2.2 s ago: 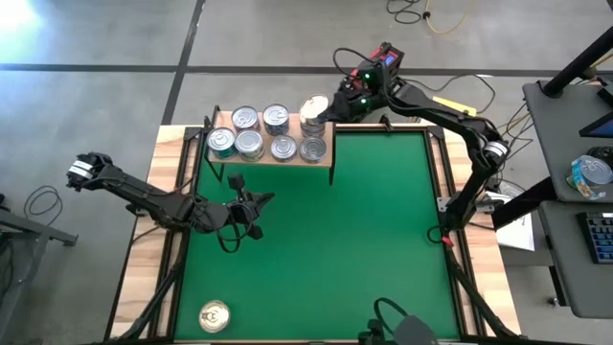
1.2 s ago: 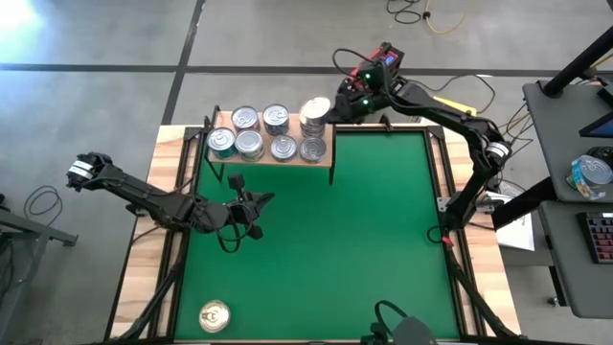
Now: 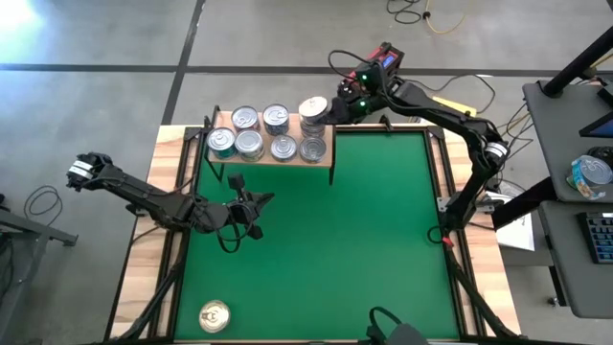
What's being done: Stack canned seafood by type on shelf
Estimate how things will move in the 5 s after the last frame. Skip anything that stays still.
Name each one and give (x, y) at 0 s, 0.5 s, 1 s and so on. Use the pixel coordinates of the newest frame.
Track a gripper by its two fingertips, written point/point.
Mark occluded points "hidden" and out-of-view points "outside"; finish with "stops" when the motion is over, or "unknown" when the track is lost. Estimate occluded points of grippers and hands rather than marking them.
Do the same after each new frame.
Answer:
robot's left gripper: (274, 194)/(274, 194) (274, 194)/(274, 194) (274, 194)/(274, 194) (280, 186)/(280, 186) (301, 159)/(301, 159) (306, 133)/(306, 133) (303, 125)/(303, 125) (301, 121)/(301, 121) stops
robot's right gripper: (318, 123)/(323, 124) (317, 122)/(323, 124) (330, 123)/(336, 120) (342, 115)/(345, 112) (335, 100)/(335, 100) (331, 99)/(331, 98) (329, 104)/(329, 104) (326, 108)/(326, 108) (326, 113)/(326, 113) (328, 108)/(328, 108) (326, 106)/(326, 106)

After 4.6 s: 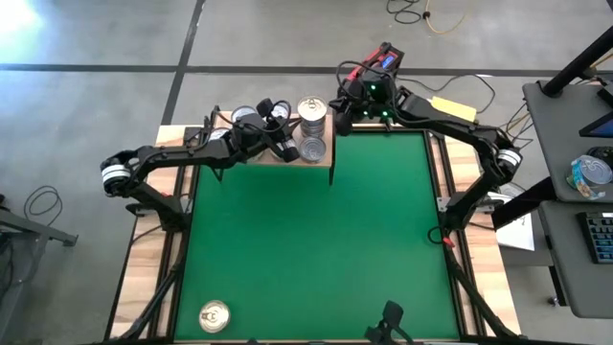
robot's right gripper: (328, 105)/(328, 105) (326, 107)/(326, 106) (326, 109)/(326, 109) (325, 111)/(325, 111) (325, 113)/(325, 113) (325, 115)/(325, 114) (326, 114)/(326, 114) (327, 112)/(327, 112) (327, 112)/(327, 112) (324, 117)/(324, 117) (322, 119)/(322, 119)

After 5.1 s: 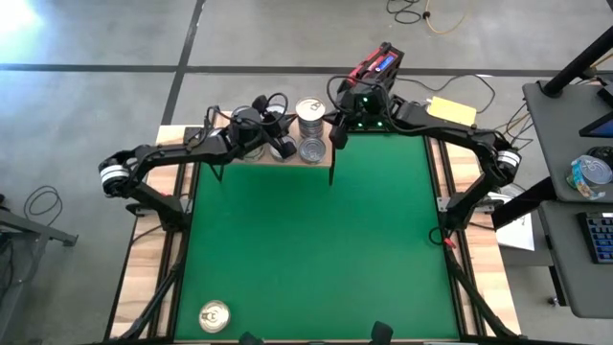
robot's left gripper: (296, 116)/(296, 116) (294, 114)/(294, 114) (296, 128)/(296, 128) (299, 128)/(299, 128) (303, 126)/(303, 126) (302, 125)/(302, 125) (287, 142)/(287, 142) (286, 149)/(286, 149) stops
robot's right gripper: (322, 119)/(322, 119) (323, 121)/(323, 121) (328, 122)/(328, 122) (327, 123)/(328, 123) (327, 123)/(328, 123) (328, 125)/(328, 124) (329, 128)/(329, 127) (329, 127)/(329, 127) (329, 127)/(329, 127) (329, 127)/(329, 127) (329, 132)/(329, 132)

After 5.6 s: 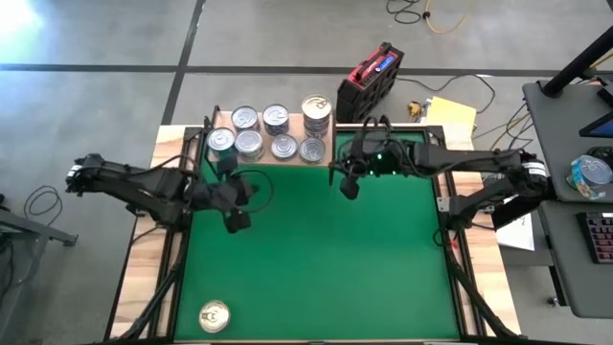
gold-lidded can with pink label: (215, 316) (215, 316) (215, 316) (215, 316) hidden hidden hidden hidden hidden (245, 262) (245, 262)
robot's left gripper: (260, 187)/(260, 187) (241, 235)/(241, 235) (213, 281)/(213, 281) (210, 308)/(210, 308) (213, 322)/(213, 322) (216, 322)/(216, 322) (219, 319)/(219, 319) (235, 300)/(235, 300) (252, 267)/(252, 267) (230, 261)/(230, 261) (244, 269)/(244, 269)
robot's right gripper: (329, 164)/(329, 164) (323, 203)/(323, 202) (321, 213)/(321, 212) (316, 219)/(316, 218) (316, 221)/(316, 221) (316, 224)/(316, 224) (316, 226)/(316, 225) (317, 226)/(317, 226) (317, 228)/(317, 227) (306, 232)/(306, 231) (270, 252)/(271, 251)

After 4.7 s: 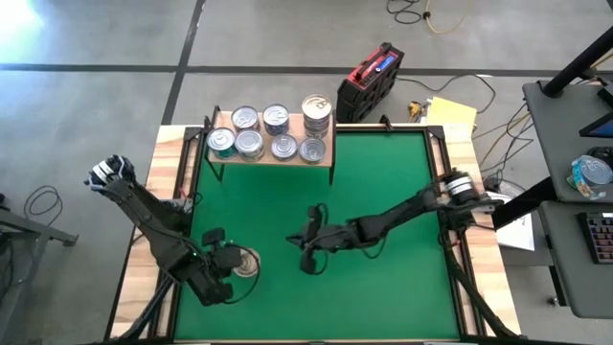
gold-lidded can with pink label: (245, 262) (246, 262) (246, 262) (246, 263) (246, 263) (249, 266) (253, 266) stops
robot's left gripper: (235, 264)/(235, 264) (240, 259)/(240, 259) (235, 253)/(235, 254) (227, 252)/(229, 254) (230, 256)/(230, 256) (237, 260)/(238, 261) (250, 261)/(250, 261) (248, 256)/(251, 263) (246, 253)/(253, 265) (245, 254)/(252, 269) (241, 246)/(250, 260)
robot's right gripper: (288, 239)/(288, 239) (266, 257)/(266, 257) (260, 259)/(260, 259) (266, 264)/(266, 264) stops

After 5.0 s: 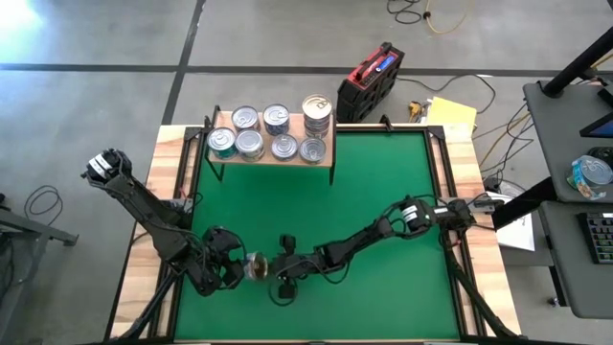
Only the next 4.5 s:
robot's left gripper: (241, 246)/(250, 260) (243, 247)/(251, 261) (241, 242)/(250, 258) (241, 242)/(250, 259) (241, 242)/(250, 258) (245, 247)/(254, 263) (245, 252)/(253, 272) (246, 255)/(255, 275) (251, 263)/(255, 274) (251, 260)/(255, 271)

